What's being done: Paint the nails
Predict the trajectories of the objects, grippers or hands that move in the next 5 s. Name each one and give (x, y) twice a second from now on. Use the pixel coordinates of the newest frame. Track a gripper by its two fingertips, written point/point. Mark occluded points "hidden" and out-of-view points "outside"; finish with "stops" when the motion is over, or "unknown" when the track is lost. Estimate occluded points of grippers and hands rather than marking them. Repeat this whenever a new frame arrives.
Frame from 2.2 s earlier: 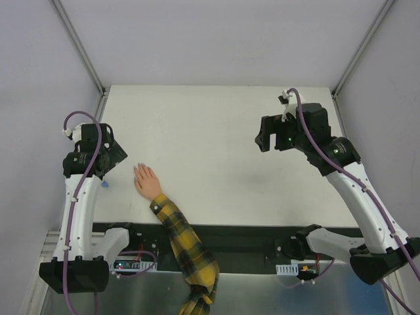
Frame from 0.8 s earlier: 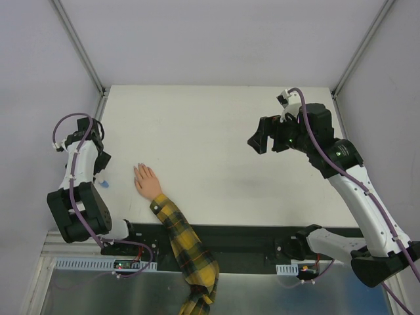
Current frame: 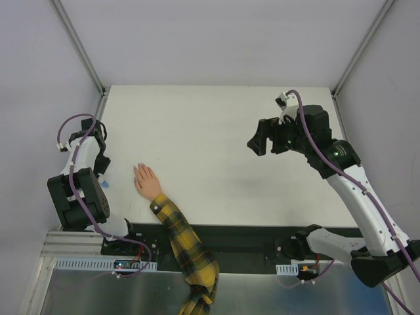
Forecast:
blue nail polish bottle: (104, 184) (105, 185) (139, 167) (183, 170) (206, 187) (206, 185) (205, 173) (208, 162) (212, 164) (211, 172) (206, 172)
white cap with brush: (100, 179) (101, 179) (134, 162) (176, 164) (197, 179) (198, 178) (199, 166) (201, 155) (206, 156) (205, 163) (200, 162)
robot's left gripper: (94, 181)/(100, 174) (97, 179)/(99, 178) (123, 159)/(126, 157) (188, 164)/(190, 165) (200, 176)/(200, 178) (201, 177)/(201, 179) (200, 168)/(201, 170) (201, 151)/(203, 151) (183, 148)/(200, 154) (195, 156)/(201, 169) (201, 157)/(203, 170)
robot's right gripper: (248, 144)/(269, 138) (248, 147)/(269, 142) (245, 151)/(264, 144) (223, 181)/(227, 163) (214, 198)/(210, 180) (205, 193)/(202, 181) (201, 181)/(202, 177) (207, 161)/(210, 157) (211, 166)/(214, 161) (205, 182)/(205, 178) (201, 181)/(200, 177)

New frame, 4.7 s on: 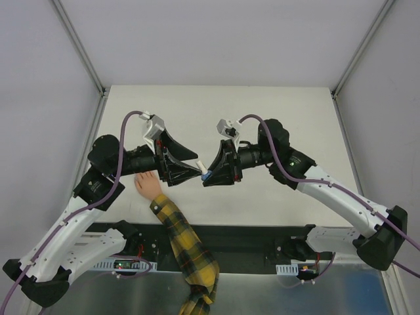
blue nail polish bottle: (207, 177) (204, 169) hidden (205, 156) (205, 163) (203, 162) (196, 156) hidden (208, 156) (206, 161) (203, 162)
white cap with brush: (201, 167) (198, 158) (193, 145) (199, 146) (199, 151) (196, 150) (191, 143) (193, 140) (202, 145) (200, 150) (197, 149)
robot's left gripper: (198, 156)/(202, 171) (205, 160)/(206, 162) (199, 140)/(201, 141) (185, 139)/(198, 144) (197, 144)/(200, 156) (200, 149)/(202, 157) (196, 146)/(197, 147) (194, 142)/(196, 142) (187, 140)/(197, 147) (200, 143)/(202, 156) (202, 147)/(202, 149)
robot's right gripper: (203, 183)/(202, 179) (199, 176)/(199, 172) (200, 151)/(204, 147) (200, 160)/(202, 156) (200, 171)/(199, 167) (196, 168)/(195, 165) (189, 160)/(192, 156) (194, 152)/(198, 148) (202, 163)/(203, 159) (200, 168)/(200, 163) (198, 169)/(197, 165)

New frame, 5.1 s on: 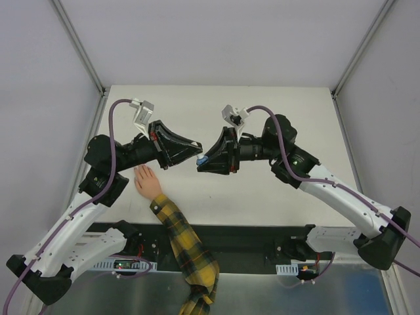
blue nail polish bottle: (203, 161) hidden hidden (201, 165) (195, 158) (204, 153) (202, 160) (202, 159) hidden (211, 151) (207, 161)
white cap with brush: (197, 149) (190, 142) (193, 147) (196, 154) (192, 146) (197, 143) (196, 148) (196, 148) (197, 143) (205, 142) (200, 151)
robot's left gripper: (202, 146)/(202, 148) (195, 135)/(196, 136) (188, 135)/(198, 142) (196, 140)/(200, 152) (195, 140)/(196, 141) (195, 137)/(200, 141) (191, 136)/(199, 147) (198, 143)/(200, 147) (197, 136)/(198, 137) (189, 135)/(198, 144) (199, 138)/(204, 146)
robot's right gripper: (197, 168)/(197, 164) (197, 150)/(201, 145) (200, 157)/(202, 152) (198, 174)/(196, 170) (187, 160)/(190, 156) (199, 154)/(203, 150) (198, 164)/(198, 160) (197, 168)/(196, 164) (200, 148)/(205, 144) (206, 155)/(208, 150) (201, 169)/(201, 165)

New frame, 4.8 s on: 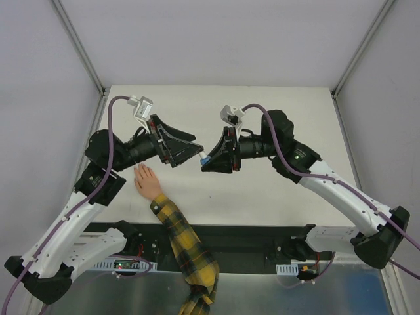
blue nail polish bottle: (207, 161) (206, 160) (203, 151) (205, 150) (205, 151) (204, 152) (204, 152) (203, 152) (203, 153) (205, 158) (220, 159)
white cap with brush: (200, 152) (200, 149) (197, 142) (195, 140) (195, 141) (194, 141) (194, 141) (193, 141) (189, 142) (183, 141) (166, 146)
robot's left gripper: (196, 136)/(203, 146) (203, 142)/(204, 145) (196, 136)/(198, 136) (193, 133)/(195, 133) (193, 134)/(194, 134) (193, 135)/(194, 135) (192, 134)/(194, 135) (192, 134)/(193, 135) (188, 134)/(189, 135) (182, 133)/(184, 133) (164, 139)/(166, 139)
robot's right gripper: (202, 167)/(202, 163) (201, 166)/(201, 163) (200, 152)/(204, 148) (203, 153)/(206, 148) (201, 155)/(204, 151) (199, 156)/(202, 152) (199, 156)/(202, 152) (199, 156)/(202, 152) (198, 157)/(201, 153) (200, 164)/(203, 159) (215, 164)/(217, 160)

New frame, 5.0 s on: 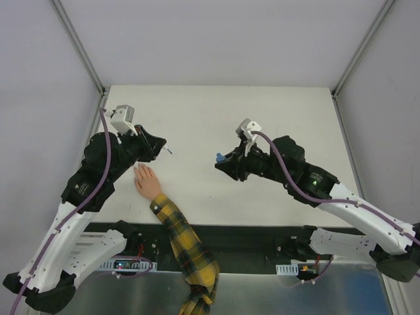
blue nail polish bottle: (221, 159) (254, 120) (270, 103) (282, 102) (281, 102) (278, 102) stops
white cap with brush: (165, 146) (137, 151) (136, 156) (136, 152) (138, 154) stops
robot's left gripper: (162, 139)/(164, 139) (134, 145)/(136, 144) (134, 152)/(136, 151) (134, 149)/(136, 147) (136, 150)/(138, 149) stops
robot's right gripper: (216, 163)/(219, 160) (248, 125)/(251, 123) (263, 110)/(268, 109) (279, 107)/(283, 106) (276, 107)/(281, 106) (274, 108)/(278, 107) stops

